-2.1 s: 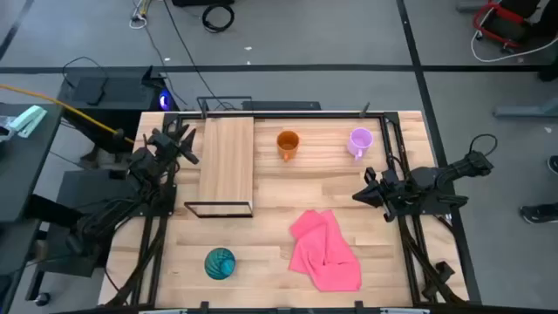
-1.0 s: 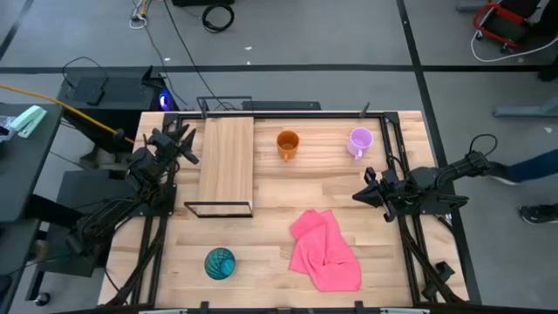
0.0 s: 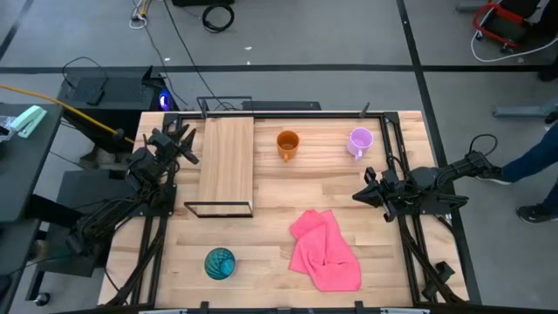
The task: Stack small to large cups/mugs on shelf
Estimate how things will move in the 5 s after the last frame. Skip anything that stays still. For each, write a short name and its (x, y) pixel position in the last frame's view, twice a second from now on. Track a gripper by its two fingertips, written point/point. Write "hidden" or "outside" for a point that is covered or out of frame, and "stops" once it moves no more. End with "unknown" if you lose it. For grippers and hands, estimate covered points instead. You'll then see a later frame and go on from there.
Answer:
robot's left gripper: (189, 125)/(196, 129) (190, 125)/(195, 129) (191, 126)/(192, 126) (182, 119)/(181, 120) (176, 104)/(177, 107) (207, 100)/(210, 103) (208, 101)/(211, 104) (208, 101)/(211, 104) (211, 105)/(214, 108) stops
robot's right gripper: (352, 198)/(352, 197) (353, 178)/(353, 177) (381, 148)/(380, 147) (399, 131)/(398, 130) (405, 115)/(404, 114) (406, 102)/(408, 101) (402, 106)/(405, 105) (354, 169)/(354, 165) (338, 206)/(337, 200) (327, 100)/(330, 96) (404, 80)/(408, 80)

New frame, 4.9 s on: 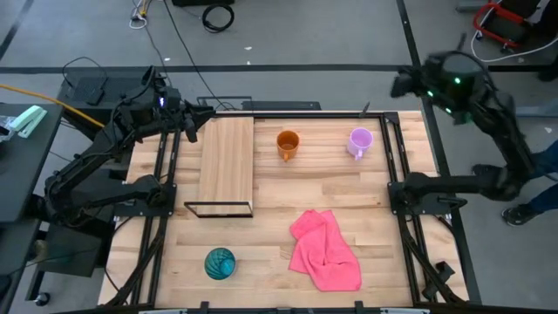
purple mug: (360, 142) (360, 142) (360, 142) (360, 142) (360, 142) (360, 142) (360, 143) (360, 143) (352, 141) (337, 130) (317, 146)
robot's right gripper: (398, 71)/(402, 70) (453, 103)/(458, 104) (426, 121)/(431, 121) (373, 135)/(378, 135) (355, 135)/(359, 135) (347, 136)/(351, 136) (349, 137)/(353, 137) (350, 138)/(352, 138) (344, 136)/(344, 136) (330, 128)/(330, 128) (297, 141)/(297, 141)

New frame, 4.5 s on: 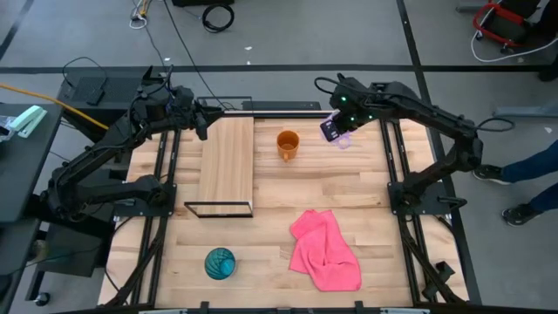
purple mug: (338, 129) (318, 145) (298, 160) (277, 176) stops
robot's left gripper: (221, 109)/(224, 112) (221, 109)/(224, 112) (221, 110)/(224, 113) (221, 113)/(223, 116) (237, 133)/(239, 136) (247, 147)/(250, 150) (247, 149)/(249, 151) (247, 160)/(251, 162) (257, 166)/(260, 167) (257, 167)/(261, 169) (261, 173)/(265, 175)
robot's right gripper: (331, 128)/(331, 128) (299, 139)/(299, 139) (282, 172)/(282, 172) (273, 184)/(273, 183) (269, 186)/(269, 186) (270, 187)/(271, 186) (270, 189)/(271, 183) (283, 182)/(284, 175) (322, 172)/(326, 166) (334, 175)/(339, 171) (331, 175)/(336, 171)

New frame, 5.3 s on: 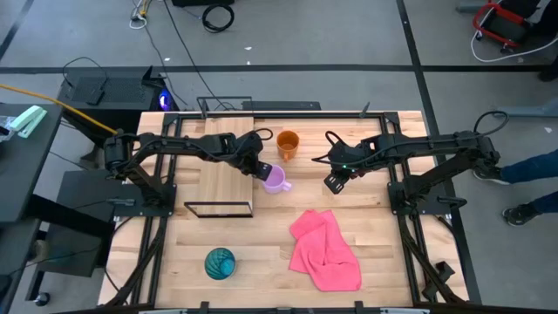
purple mug: (275, 179) (276, 172) (249, 139) (230, 123) (231, 126) stops
robot's left gripper: (262, 173)/(265, 174) (265, 162)/(265, 162) (237, 127)/(237, 127) (218, 113)/(218, 113) (217, 124)/(218, 124) (218, 119)/(218, 119) (216, 120)/(216, 120) (214, 126)/(215, 126) (215, 124)/(217, 124) (211, 121)/(216, 120) (222, 114)/(226, 114)
robot's right gripper: (331, 175)/(336, 171) (331, 175)/(336, 171) (333, 175)/(337, 171) (335, 175)/(339, 170) (335, 174)/(339, 169) (335, 173)/(339, 169) (335, 173)/(339, 169) (335, 173)/(339, 169) (335, 173)/(339, 168) (335, 173)/(339, 169) (329, 162)/(332, 158)

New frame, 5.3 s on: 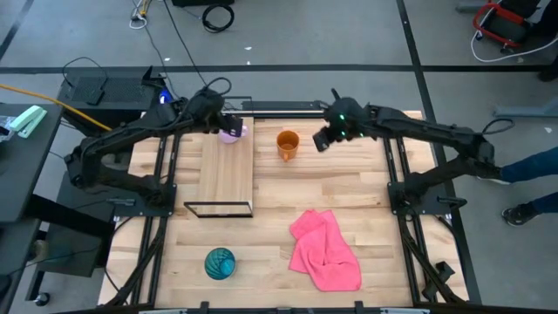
robot's right gripper: (315, 136)/(318, 134) (313, 135)/(313, 135) (298, 146)/(298, 146) (296, 130)/(296, 130) (297, 149)/(297, 149) (282, 155)/(282, 155) (278, 162)/(278, 162) (281, 159)/(281, 159) (290, 155)/(290, 155) (296, 149)/(296, 149) (300, 142)/(300, 142)

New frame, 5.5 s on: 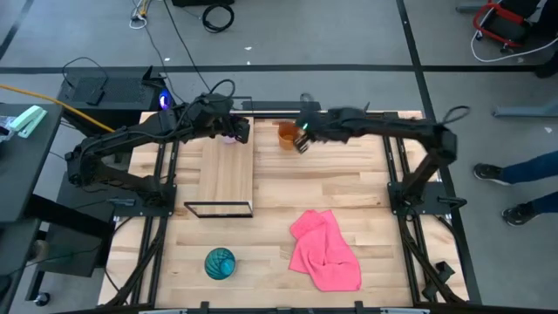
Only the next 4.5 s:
orange mug: (289, 135) (289, 135) (289, 135) (281, 137) (277, 138) stops
robot's left gripper: (245, 119)/(248, 121) (244, 121)/(246, 122) (244, 122)/(246, 123) (244, 121)/(246, 122) (247, 124)/(249, 125) (254, 130)/(256, 131) (268, 131)/(270, 132) (267, 131)/(269, 131) (252, 116)/(254, 117) (249, 115)/(251, 116)
robot's right gripper: (309, 129)/(309, 129) (313, 124)/(313, 124) (302, 130)/(302, 130) (293, 132)/(293, 132) (287, 138)/(287, 138) (292, 136)/(292, 136) (300, 141)/(301, 140) (290, 130)/(290, 129) (283, 121)/(283, 121) (275, 120)/(275, 120)

